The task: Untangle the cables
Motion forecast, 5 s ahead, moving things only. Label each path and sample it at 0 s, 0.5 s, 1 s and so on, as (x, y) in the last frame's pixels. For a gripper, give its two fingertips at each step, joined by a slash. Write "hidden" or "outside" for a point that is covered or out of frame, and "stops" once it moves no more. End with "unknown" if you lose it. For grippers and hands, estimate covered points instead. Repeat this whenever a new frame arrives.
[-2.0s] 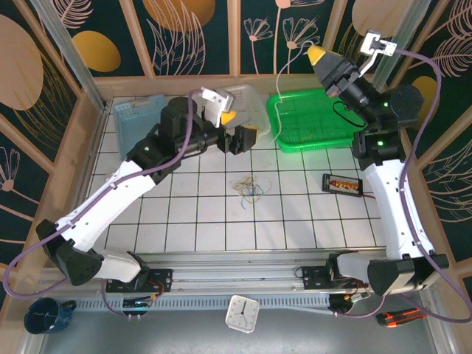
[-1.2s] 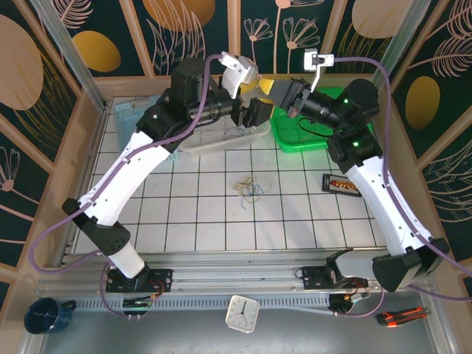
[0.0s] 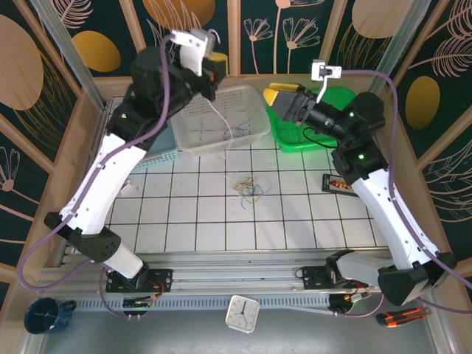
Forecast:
white cable: (221, 117) (178, 96) (148, 88) (146, 122) (146, 133) stops
robot's left gripper: (225, 58)/(226, 59) (161, 10)/(161, 10) (112, 6)/(113, 6) (128, 76)/(128, 76) (137, 109)/(137, 109) (130, 117)/(153, 110) (126, 107)/(150, 101) (141, 125)/(161, 116) (168, 145)/(185, 138) (202, 161)/(218, 156) (211, 170)/(228, 166)
robot's right gripper: (265, 92)/(270, 87) (263, 109)/(268, 107) (258, 130)/(265, 128) (255, 135)/(263, 134) (253, 141)/(261, 140) (253, 141)/(261, 140) (253, 141)/(261, 140) (256, 153)/(267, 153) (258, 162)/(270, 164) (256, 184)/(263, 185) (259, 194)/(266, 196)

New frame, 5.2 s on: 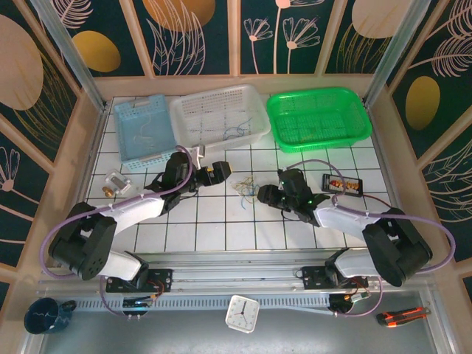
robot's right gripper: (260, 194)/(268, 196) (256, 200)/(263, 203) (255, 202)/(258, 203) (256, 193)/(256, 193) (254, 193)/(260, 196) (251, 195)/(257, 199) (252, 199)/(258, 202) (252, 203)/(259, 206) (252, 202)/(256, 204) (254, 197)/(254, 197) (248, 177)/(248, 177)

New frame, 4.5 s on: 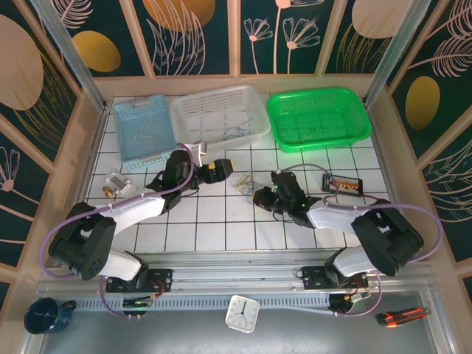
white cable: (244, 186) (240, 188) (237, 190) (234, 193) stops
yellow cable: (245, 184) (243, 183) (242, 182) (242, 175) (256, 145) (302, 115) (314, 117) (314, 124) stops
blue cable: (252, 191) (247, 196) (242, 200) stops
robot's left gripper: (214, 166)/(232, 164) (213, 171)/(232, 174) (211, 172)/(230, 178) (222, 172)/(238, 182) (228, 170)/(245, 179) (224, 166)/(242, 171) (224, 161)/(242, 166) (221, 162)/(240, 165) (211, 162)/(231, 160) (208, 162)/(227, 159) (211, 165)/(230, 162)
robot's right gripper: (254, 197)/(254, 197) (248, 178)/(248, 178) (246, 171)/(246, 171) (245, 161)/(245, 161) (254, 142)/(254, 142) (318, 109)/(318, 109) (318, 98)/(324, 107) (311, 98)/(318, 106) (271, 135)/(280, 140) (272, 176)/(282, 180) (267, 186)/(275, 189)

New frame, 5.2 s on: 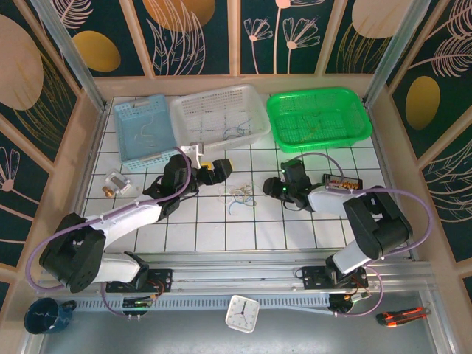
white cable: (251, 188) (251, 188) (249, 176) (249, 161) (245, 157) (239, 151) (253, 106) (249, 111) (257, 114) (261, 130) (241, 148)
yellow cable: (246, 195) (246, 195) (245, 191) (247, 180) (246, 180) (241, 182) hidden hidden (226, 186) stops
blue cable: (240, 202) (240, 202) (241, 201) (248, 191) (249, 190) (240, 192) hidden hidden (226, 195) stops
robot's left gripper: (211, 165)/(230, 162) (211, 164)/(230, 163) (208, 148)/(229, 151) (210, 148)/(231, 155) (227, 159)/(244, 168) (239, 162)/(247, 166) (237, 177)/(242, 179) (233, 178)/(244, 182) (229, 166)/(246, 174) (229, 142)/(245, 150) (235, 124)/(247, 131)
robot's right gripper: (266, 187)/(273, 190) (267, 187)/(267, 187) (262, 148)/(262, 148) (258, 130)/(258, 130) (249, 135)/(249, 135) (240, 130)/(240, 130) (265, 78)/(265, 78) (287, 60)/(287, 60) (282, 86)/(282, 86) (276, 108)/(276, 108) (256, 120)/(256, 120)

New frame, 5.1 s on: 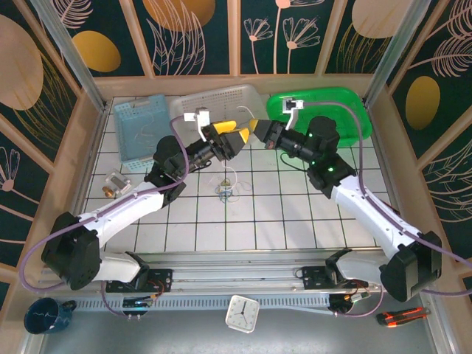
white cable: (235, 152) (232, 152) (229, 153) (214, 145) (181, 126) (153, 115) (146, 131) (146, 135) hidden (146, 135) (146, 135)
robot's left gripper: (235, 123)/(247, 130) (231, 115)/(239, 119) (230, 115)/(230, 115) (207, 91)/(207, 91) (158, 57)/(158, 57) (126, 63)/(126, 63) (119, 95)/(139, 84) (123, 92)/(141, 81) (162, 117)/(177, 110) (191, 137)/(205, 132) (194, 144)/(209, 138)
robot's right gripper: (251, 122)/(251, 122) (235, 132)/(235, 132) (232, 134)/(232, 134) (230, 139)/(235, 139) (232, 143)/(240, 143) (243, 153)/(252, 153) (247, 157)/(256, 158) (247, 164)/(256, 165) (249, 178)/(259, 179) (251, 190)/(261, 191) (243, 192)/(253, 189)

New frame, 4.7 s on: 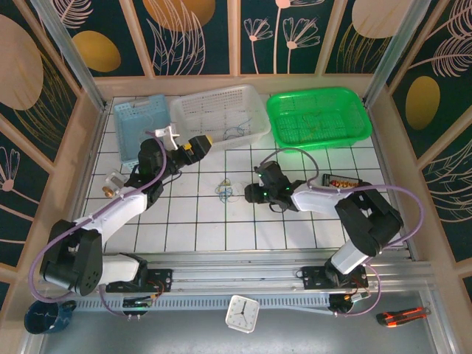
white cable: (235, 190) (235, 190) (235, 190) (238, 183) (244, 172) (248, 164) (248, 164) (249, 159) (250, 154) (251, 150) (257, 138)
yellow cable: (225, 186) (225, 186) (224, 186) (228, 186) (235, 185) (241, 184) (241, 184) (240, 183) stops
blue cable: (225, 194) (226, 194) (226, 195) (229, 193) (234, 190) (238, 188) (238, 188) (237, 187) stops
robot's left gripper: (195, 144)/(209, 138) (194, 143)/(209, 136) (194, 143)/(209, 136) (194, 142)/(209, 136) (197, 143)/(210, 137) (214, 151)/(226, 148) (235, 158)/(243, 157) (243, 157)/(248, 156) (249, 150)/(249, 150) (258, 134)/(258, 134) (260, 126)/(260, 126)
robot's right gripper: (248, 193)/(258, 192) (244, 190)/(252, 187) (246, 188)/(246, 188) (249, 183)/(249, 183) (255, 166)/(255, 166) (257, 157)/(257, 157) (256, 156)/(256, 156) (255, 157)/(255, 157) (255, 160)/(255, 160) (250, 156)/(259, 156) (249, 149)/(258, 149)

